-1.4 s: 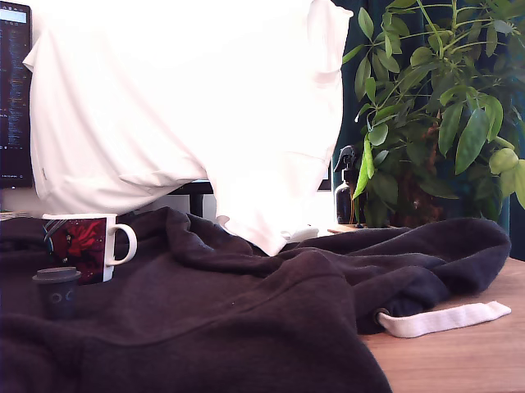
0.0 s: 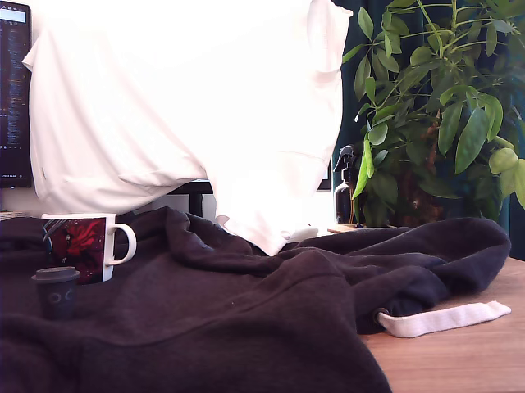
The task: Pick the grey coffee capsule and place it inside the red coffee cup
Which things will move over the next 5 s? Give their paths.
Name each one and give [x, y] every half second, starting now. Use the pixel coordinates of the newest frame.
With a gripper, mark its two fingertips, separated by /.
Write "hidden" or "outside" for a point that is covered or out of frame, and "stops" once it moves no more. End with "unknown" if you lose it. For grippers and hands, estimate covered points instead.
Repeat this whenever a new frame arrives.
grey coffee capsule: [57, 292] [57, 292] [57, 292] [57, 292] [54, 289] [68, 243] [71, 189] [59, 161] [57, 183] hidden hidden
gripper: outside outside/[29, 182] [3, 243]/[56, 230] [38, 283]/[88, 275] [57, 305]/[88, 301] [89, 258]/[103, 254] [104, 172]/[118, 171] [74, 166]/[89, 164] [70, 200]/[85, 197] [58, 207]/[95, 201] [53, 160]/[96, 151]

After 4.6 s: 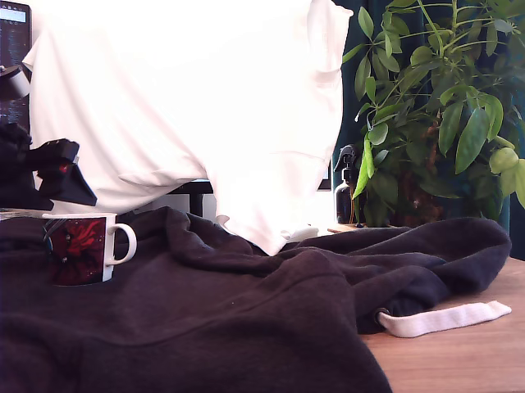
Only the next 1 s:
gripper: [56, 206]/[98, 199] [51, 149]/[89, 141] [43, 96]/[57, 93]

